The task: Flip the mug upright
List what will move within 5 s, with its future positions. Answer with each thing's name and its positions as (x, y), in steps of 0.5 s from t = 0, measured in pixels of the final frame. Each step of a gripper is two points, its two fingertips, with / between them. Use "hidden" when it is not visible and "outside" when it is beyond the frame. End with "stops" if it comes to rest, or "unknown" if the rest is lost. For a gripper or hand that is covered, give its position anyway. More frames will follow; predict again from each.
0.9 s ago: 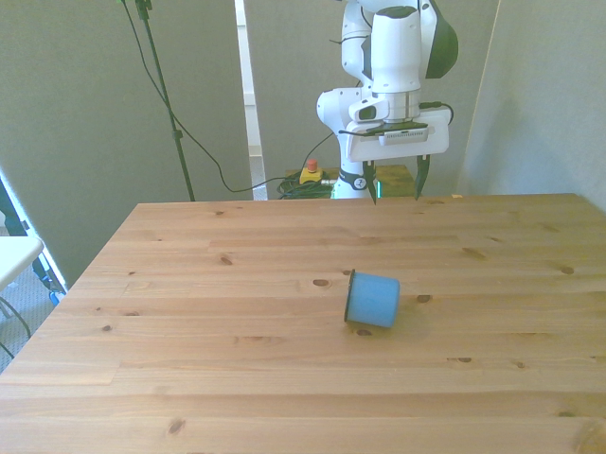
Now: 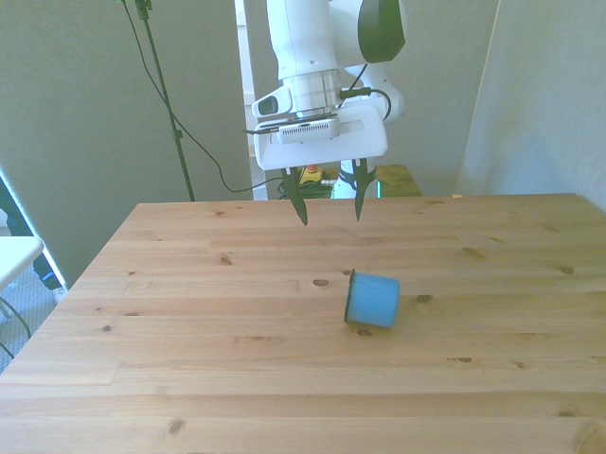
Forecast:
gripper: (307, 220)/(355, 217) (308, 256)/(355, 247) (336, 280)/(382, 267) (347, 305)/(390, 288) (378, 302)/(419, 278) (376, 293)/(413, 265) (377, 292)/(412, 263) (383, 295)/(406, 275) (390, 291)/(401, 282) (397, 293)/(397, 293) (399, 284)/(399, 284)

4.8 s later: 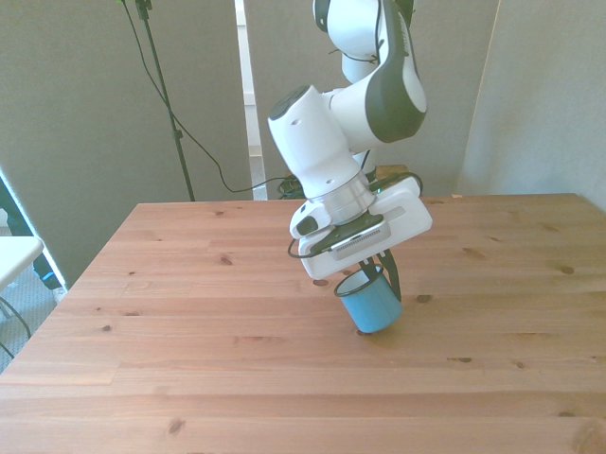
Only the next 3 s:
blue enamel mug: (369, 299) (371, 274) (365, 276) (359, 285) stops
gripper: (395, 297)/(395, 297) (401, 262)/(401, 262) (391, 273)/(391, 273) (381, 289)/(381, 289) (380, 289)/(380, 289) (376, 290)/(383, 289) (377, 272)/(406, 267)

